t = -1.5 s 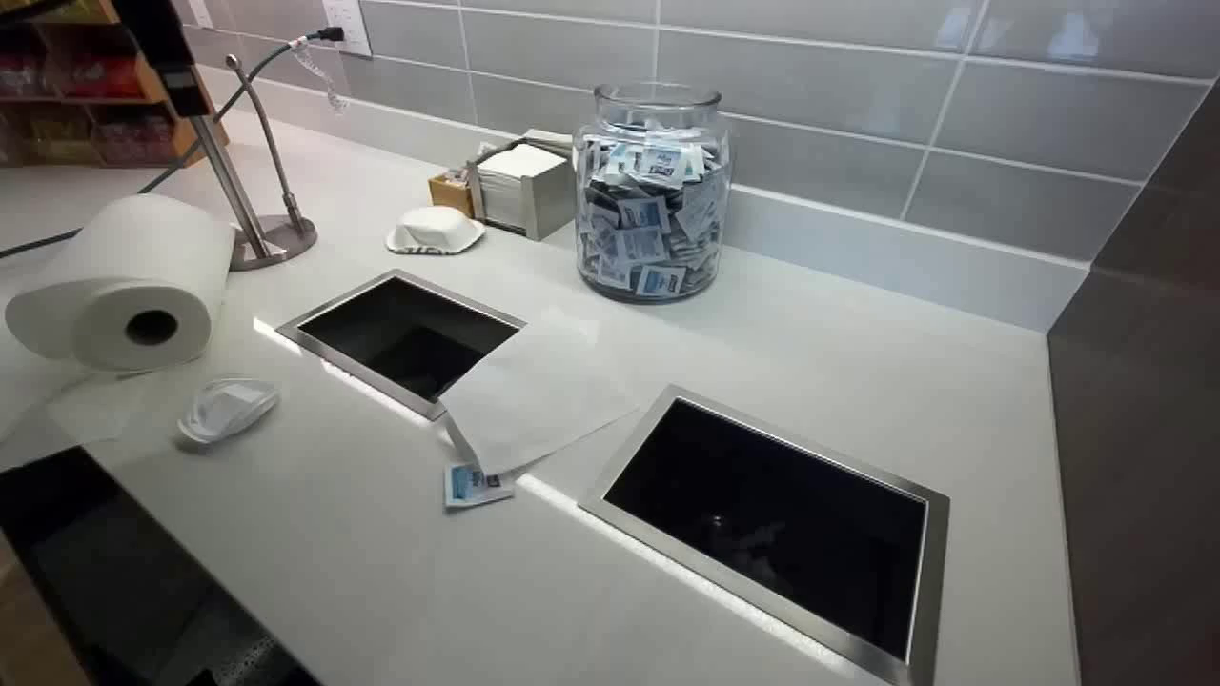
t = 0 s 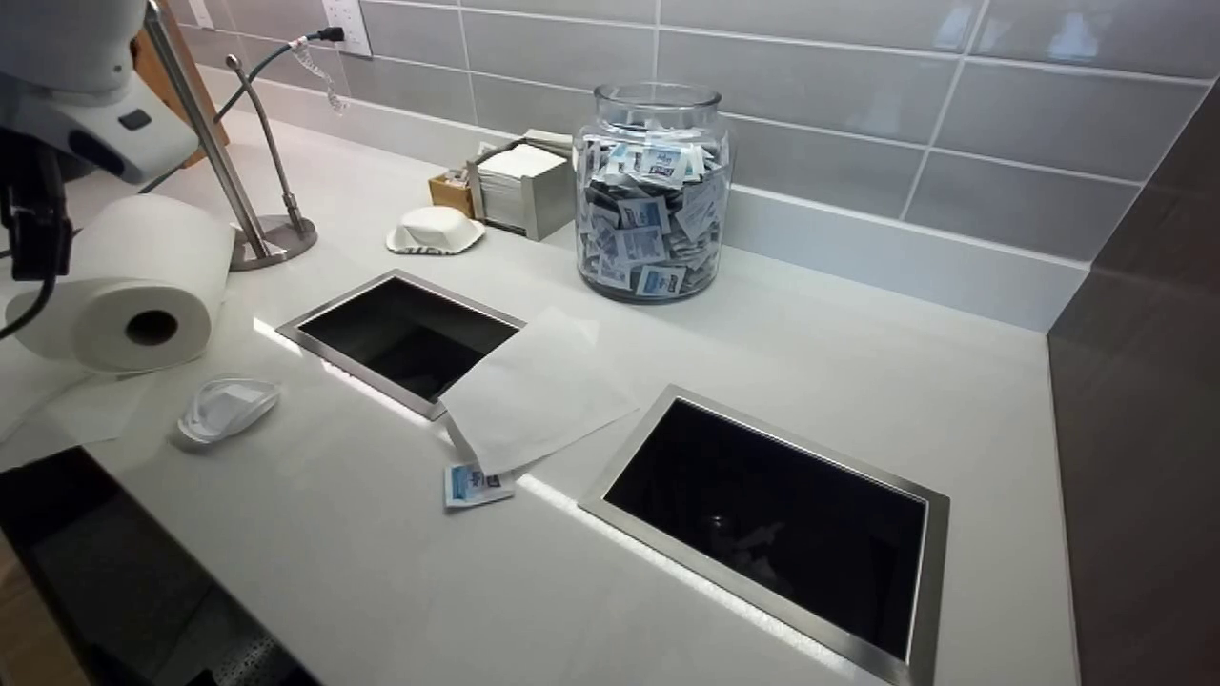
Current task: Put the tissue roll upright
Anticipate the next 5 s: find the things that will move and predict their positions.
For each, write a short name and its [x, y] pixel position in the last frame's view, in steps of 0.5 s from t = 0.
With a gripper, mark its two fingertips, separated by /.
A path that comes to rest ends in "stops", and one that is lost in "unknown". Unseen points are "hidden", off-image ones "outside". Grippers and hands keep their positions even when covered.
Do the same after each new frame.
white paper towel roll: [149, 280] [149, 280] [149, 280] [149, 280] [149, 280] [149, 280] [149, 280] [149, 280] [141, 265] [130, 243] [104, 188]
gripper: [34, 272]/[14, 194] [60, 272]/[34, 191] [66, 277]/[43, 196] [97, 301]/[81, 223] [123, 311]/[111, 235] [138, 326]/[128, 252] [144, 322]/[138, 247] [149, 324]/[143, 253] [146, 291]/[144, 256] [118, 252]/[115, 223] [96, 184]/[87, 154]

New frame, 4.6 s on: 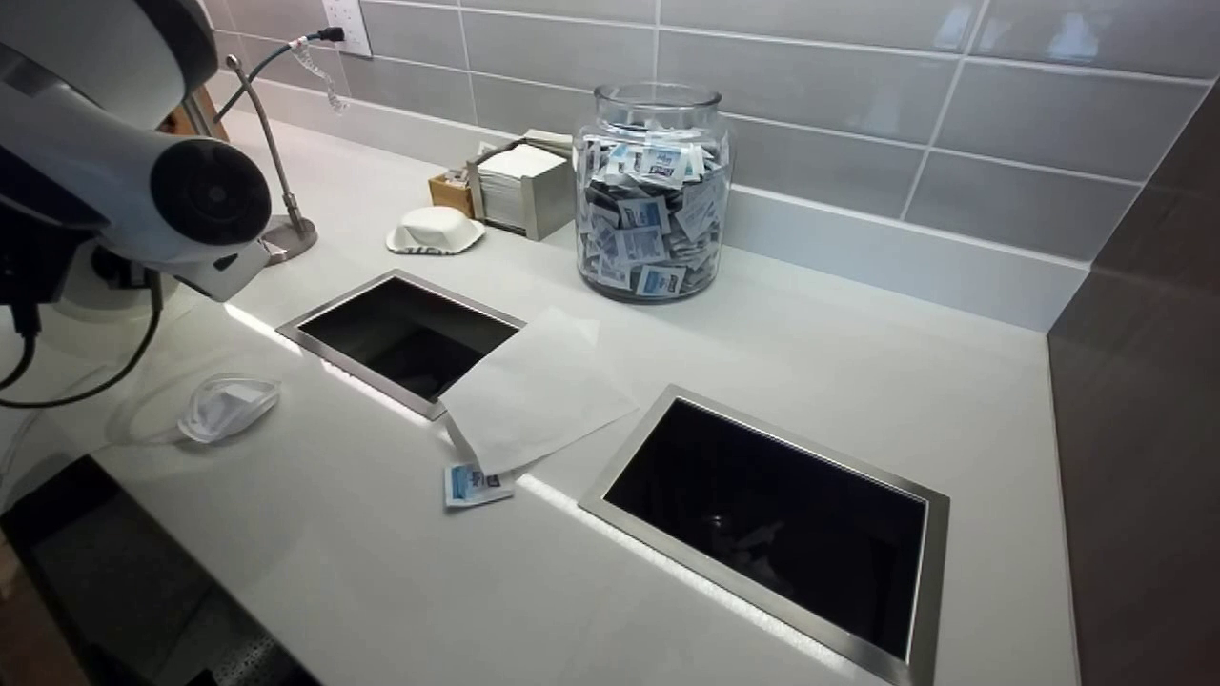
white paper towel roll: [128, 238] [98, 178] [79, 146] [80, 147] [127, 169] [162, 177] [167, 196] [160, 210] stops
gripper: [114, 240]/[110, 212] [90, 167]/[79, 136] [34, 98]/[15, 68] [23, 77]/[1, 57] [72, 89]/[51, 83] [107, 100]/[90, 101] [123, 120]/[106, 124] [111, 105]/[74, 113] [108, 83]/[60, 95] [114, 69]/[74, 76] [128, 56]/[97, 60]

